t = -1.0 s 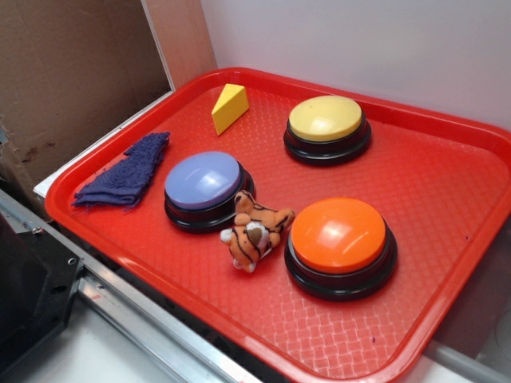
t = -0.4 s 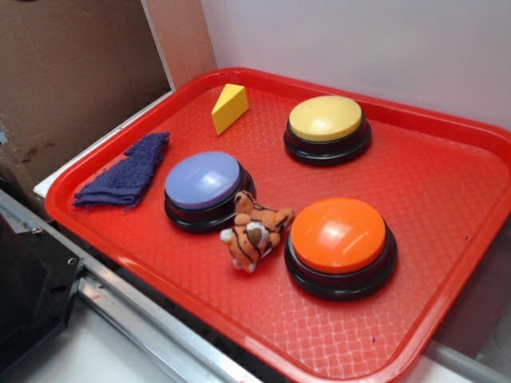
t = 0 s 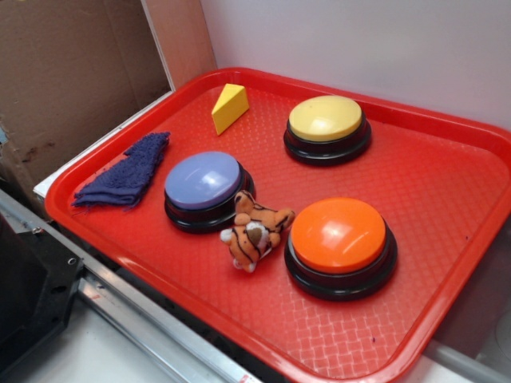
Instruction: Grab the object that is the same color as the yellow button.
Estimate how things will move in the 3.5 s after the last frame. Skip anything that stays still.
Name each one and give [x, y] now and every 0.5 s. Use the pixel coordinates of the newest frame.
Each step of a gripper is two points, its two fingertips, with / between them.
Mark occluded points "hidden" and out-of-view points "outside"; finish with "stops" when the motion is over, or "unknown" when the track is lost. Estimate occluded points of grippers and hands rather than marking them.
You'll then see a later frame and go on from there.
yellow triangular block: [230, 107] [230, 107] [230, 107] [230, 107] [230, 107] [228, 105] [216, 91] [179, 13]
robot's right gripper: outside [155, 2]/[203, 16] [156, 36]/[199, 52] [167, 74]/[206, 85] [200, 103]/[237, 118] [205, 120]/[235, 134] [205, 104]/[222, 112] [158, 7]/[179, 12]

